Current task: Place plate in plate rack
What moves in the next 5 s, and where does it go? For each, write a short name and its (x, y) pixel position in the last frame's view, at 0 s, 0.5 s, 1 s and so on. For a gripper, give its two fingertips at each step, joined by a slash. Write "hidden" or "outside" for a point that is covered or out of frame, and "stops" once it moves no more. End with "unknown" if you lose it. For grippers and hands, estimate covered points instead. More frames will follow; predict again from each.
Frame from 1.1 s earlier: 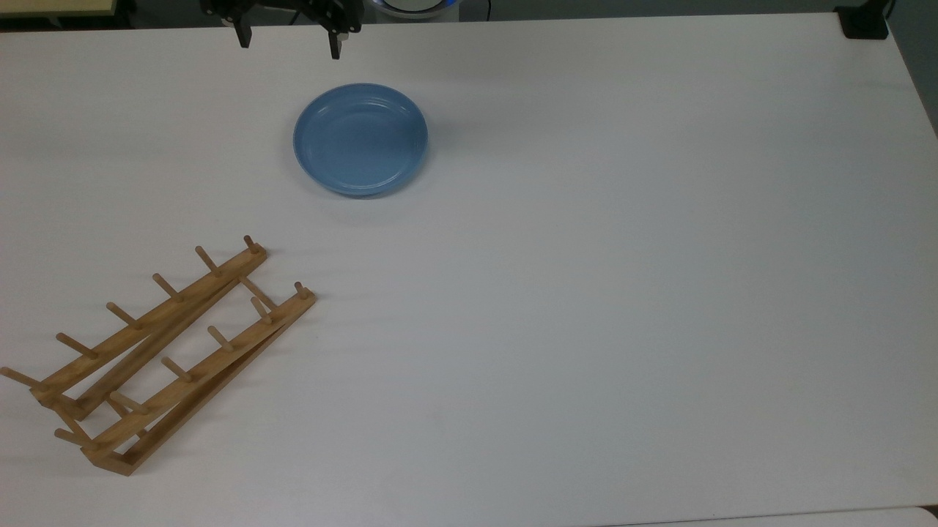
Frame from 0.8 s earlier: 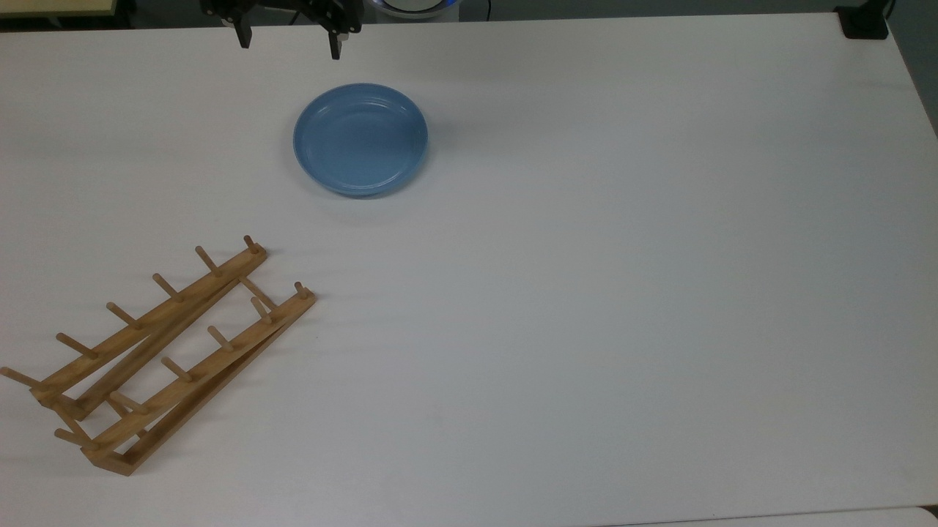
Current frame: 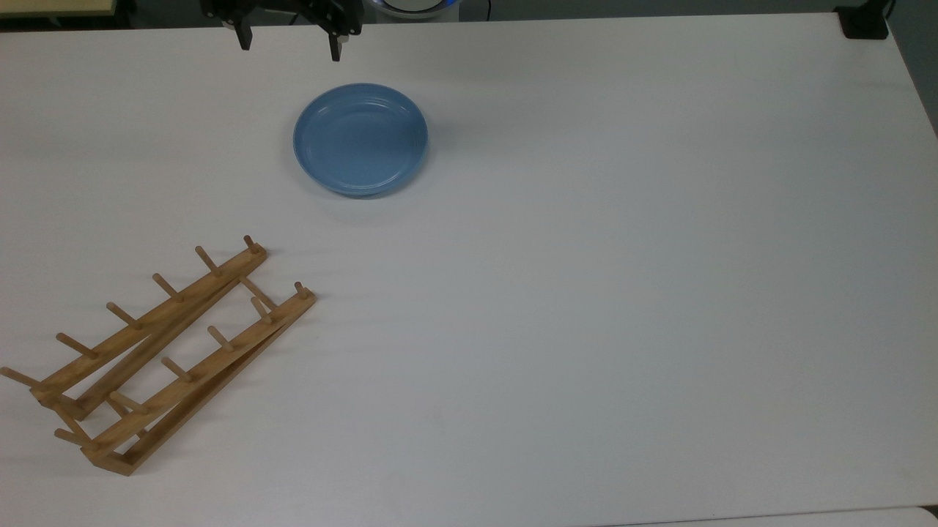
blue plate: (361, 139) (361, 139) (361, 139) (360, 138) (356, 137) (338, 155) (265, 155) (116, 217) (82, 263) (95, 288) (112, 303)
gripper: (251, 46)/(332, 56) (226, 79)/(304, 75) (239, 143)/(297, 126) (272, 154)/(296, 146) (292, 156)/(295, 154) (266, 168)/(269, 167) (170, 144)/(174, 144) (12, 163)/(17, 164) outside (12, 228)/(16, 229) (32, 241)/(36, 243)

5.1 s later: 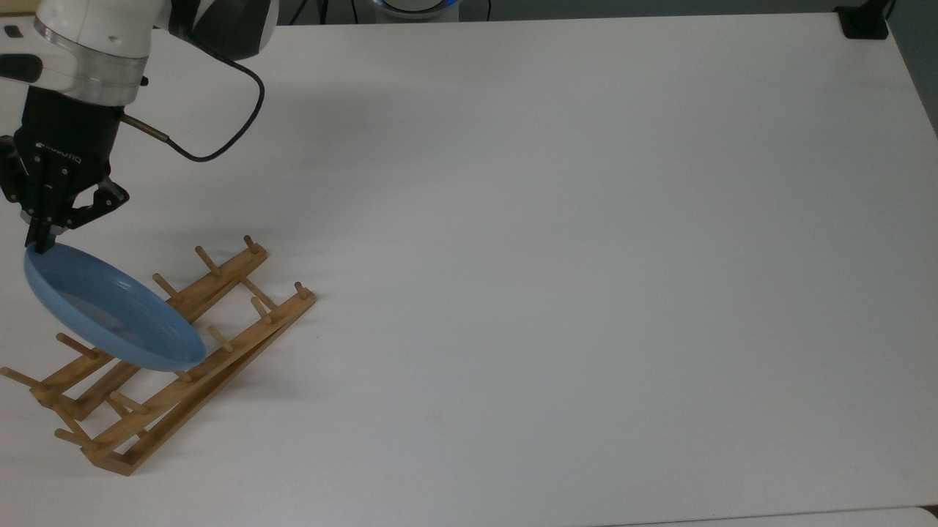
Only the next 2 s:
gripper: (36, 245)/(40, 246) (20, 236)/(65, 256) (30, 226)/(113, 265) (164, 197)/(240, 238) (268, 108)/(345, 126)

